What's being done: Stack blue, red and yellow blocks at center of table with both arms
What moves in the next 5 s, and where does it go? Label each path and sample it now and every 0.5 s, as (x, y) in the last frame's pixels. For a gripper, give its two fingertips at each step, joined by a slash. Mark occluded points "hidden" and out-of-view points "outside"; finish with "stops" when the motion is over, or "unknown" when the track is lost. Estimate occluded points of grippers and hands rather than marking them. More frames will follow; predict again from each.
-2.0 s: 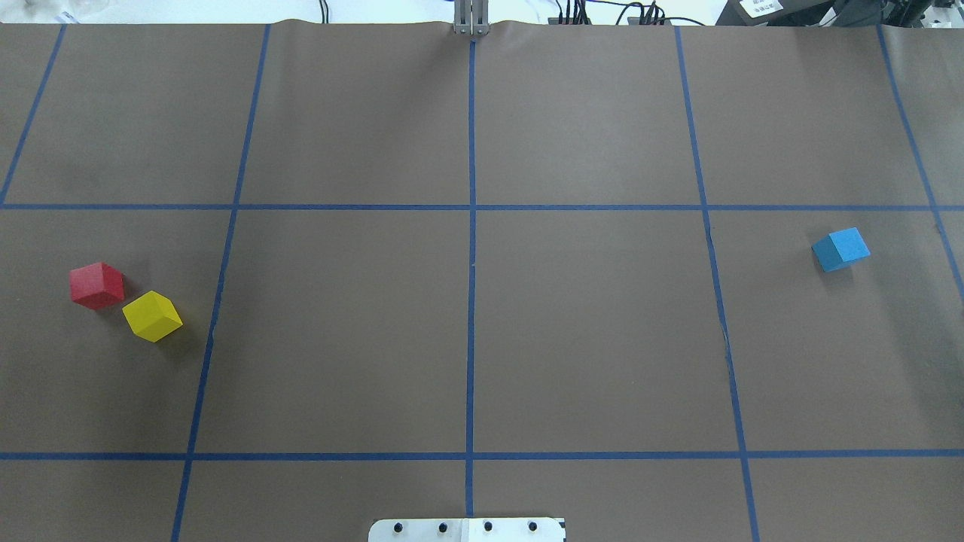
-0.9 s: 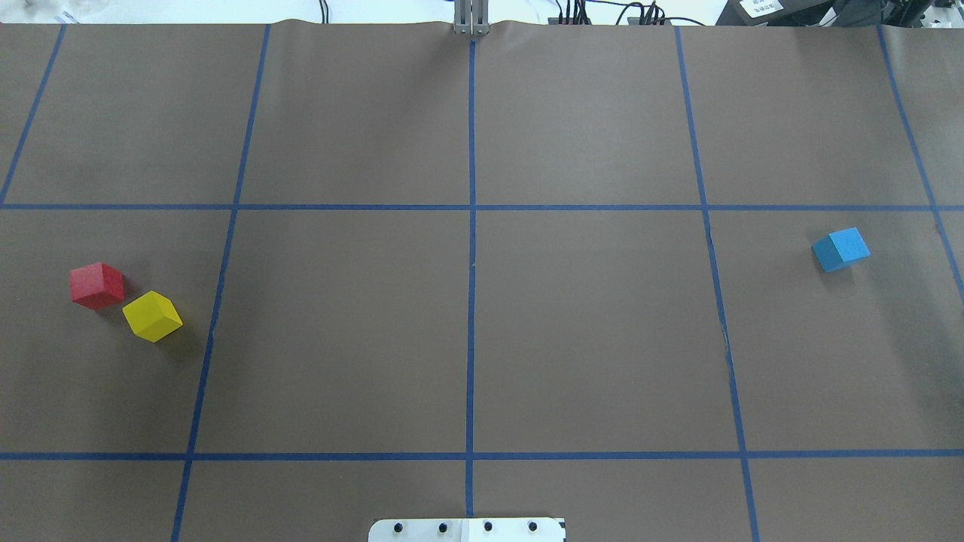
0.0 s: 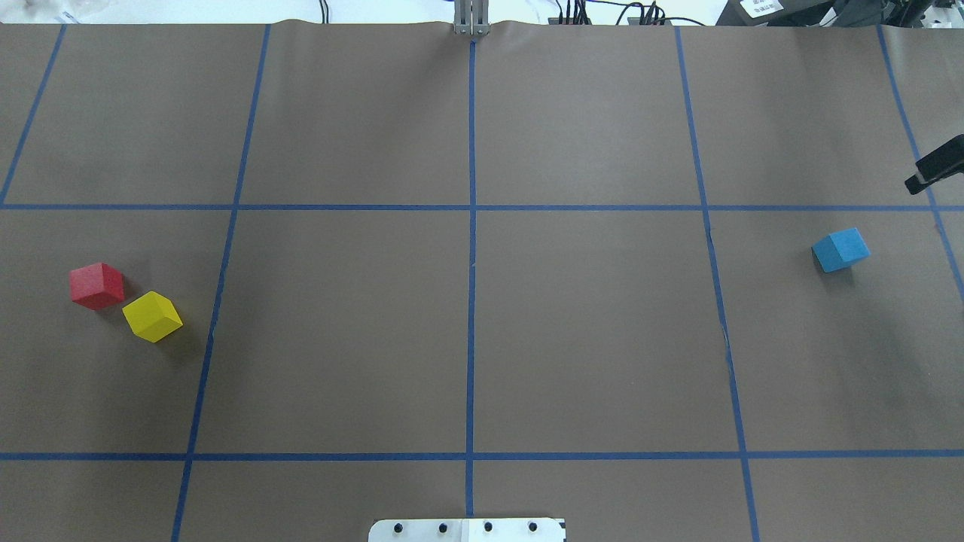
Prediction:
blue block: (841, 250) (841, 250) (841, 250) (841, 250) (841, 250) (837, 242) (799, 203) (646, 210) (522, 238) (479, 250) (473, 259)
robot's right gripper: (916, 188)/outside (839, 213)/(889, 200) (822, 235)/(871, 221) (819, 246)/(867, 232) (821, 253)/(868, 239) (828, 252)/(855, 245) (788, 198)/(817, 192) (619, 206)/(651, 200) (498, 241)/(531, 239) (461, 251)/(493, 251) (455, 260)/(487, 260)

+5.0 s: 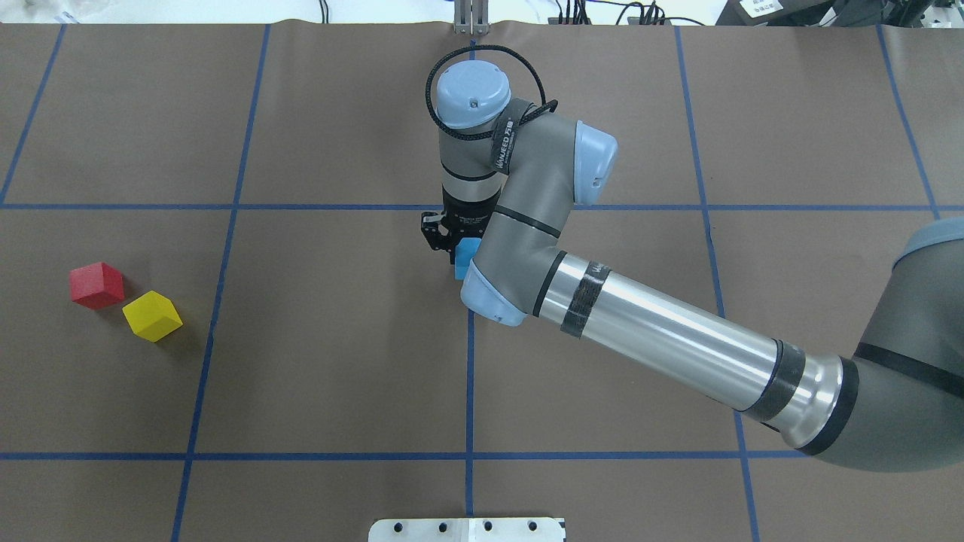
red block: (98, 286) (98, 286) (98, 286) (98, 286) (98, 286) (98, 286) (98, 286) (98, 286) (98, 286) (99, 286) (143, 252)
robot's left gripper: outside outside outside outside/(20, 227) (23, 286)/(88, 270) (49, 284)/(111, 271) (53, 283)/(115, 270) (59, 281)/(120, 269) (69, 281)/(117, 271) (77, 281)/(113, 274) (156, 213)/(196, 211)
robot's right gripper: (455, 259)/(487, 259) (441, 255)/(496, 256) (474, 196)/(533, 202) (597, 154)/(656, 155) (632, 149)/(691, 146) (632, 151)/(690, 148) (631, 153)/(690, 149) (627, 158)/(686, 154) (626, 162)/(685, 158) (627, 159)/(685, 156) (653, 147)/(712, 145)

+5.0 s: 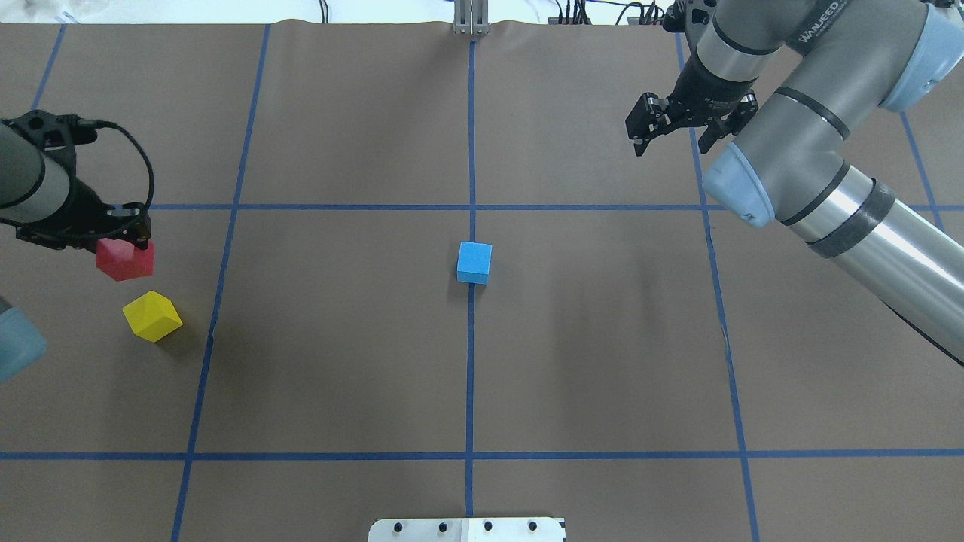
red block: (123, 256) (347, 210) (416, 215) (458, 226) (468, 243) stops
robot's left gripper: (142, 221)/(181, 218) (325, 194)/(365, 194) (424, 206)/(460, 205) (446, 220)/(480, 223) (457, 240)/(490, 244) (456, 235)/(489, 240) (453, 227)/(486, 231) (455, 229)/(488, 232) (446, 225)/(503, 231) (375, 176)/(439, 185) (150, 238)/(221, 247)
robot's right gripper: (649, 148)/(708, 146) (727, 129)/(787, 126) (879, 131)/(939, 123) (962, 148)/outside outside outside stops

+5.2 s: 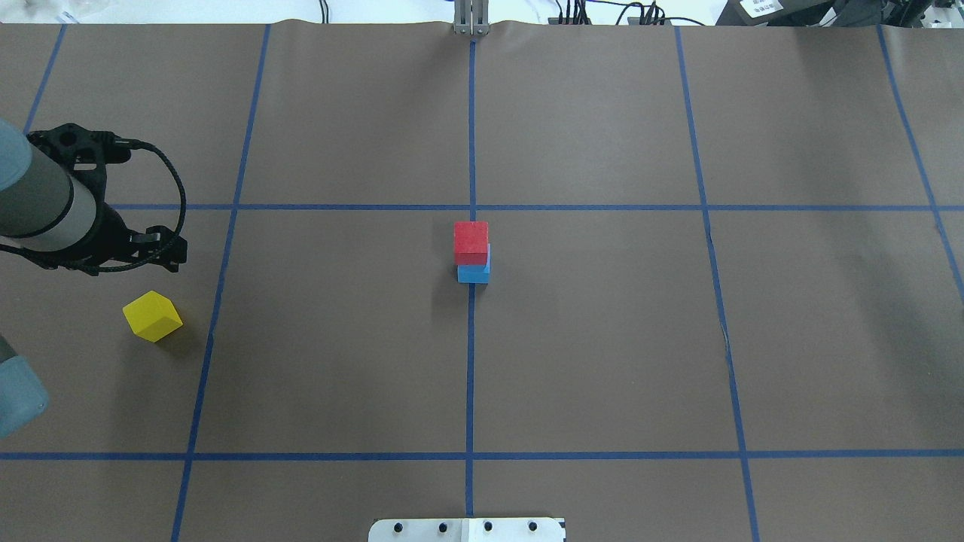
yellow block: (152, 316) (152, 316) (152, 316) (152, 316) (152, 316) (152, 316) (159, 313) (170, 307) (292, 259) (422, 232) (467, 225)
robot's left gripper: (103, 264)/(176, 264) (95, 284)/(162, 264) (104, 294)/(166, 270) (112, 312)/(173, 289) (114, 318)/(175, 296) (118, 320)/(178, 298) (136, 320)/(172, 308) (150, 311)/(187, 303) (283, 255)/(321, 253) (407, 228)/(445, 228) (450, 223)/(487, 224)

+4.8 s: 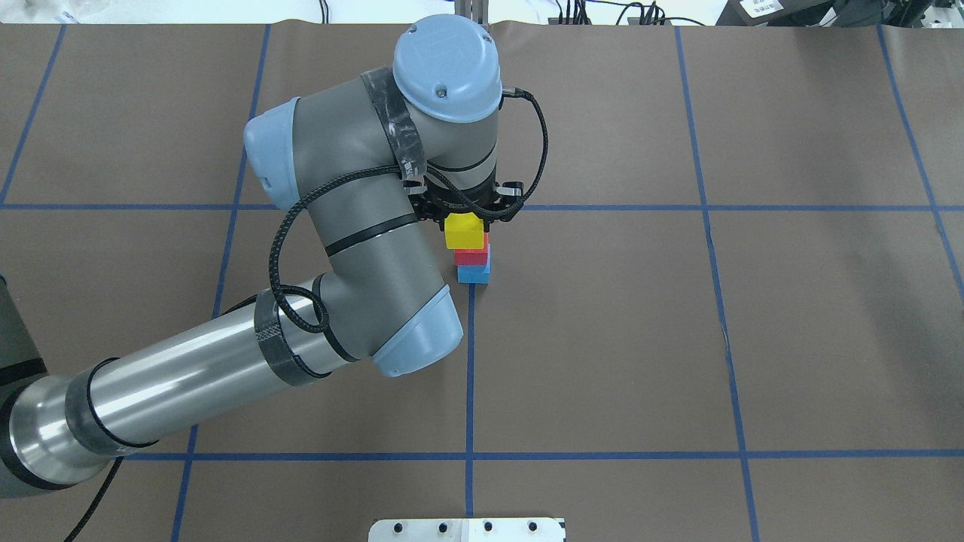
robot's left gripper: (445, 223)/(482, 224) (451, 223)/(487, 224) (455, 230)/(490, 231) (456, 231)/(491, 233) (456, 231)/(491, 232) (455, 230)/(489, 231) (447, 229)/(497, 230) (435, 207)/(498, 207) (286, 162)/(357, 168) outside/(37, 170) outside

